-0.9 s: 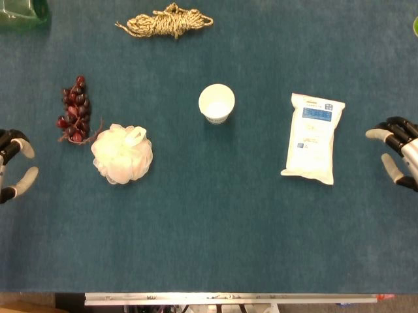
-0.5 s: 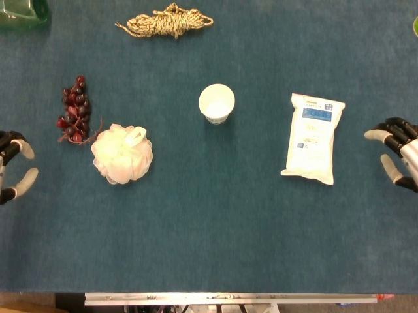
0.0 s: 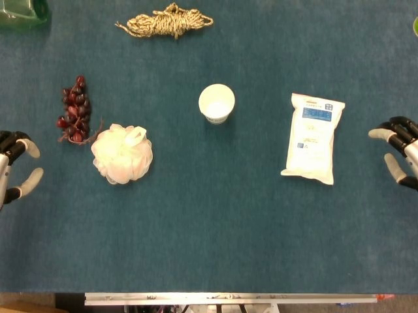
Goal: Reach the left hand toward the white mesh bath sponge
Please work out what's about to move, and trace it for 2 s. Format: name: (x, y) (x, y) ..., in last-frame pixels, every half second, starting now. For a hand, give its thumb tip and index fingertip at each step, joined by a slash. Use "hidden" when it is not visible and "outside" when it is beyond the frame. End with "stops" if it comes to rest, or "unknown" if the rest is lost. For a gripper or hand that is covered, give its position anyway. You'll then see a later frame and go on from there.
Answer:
left hand: (41, 170)/(37, 156) (28, 162)/(39, 142) (18, 158)/(39, 123) (31, 165)/(54, 125) (75, 166)/(108, 133)

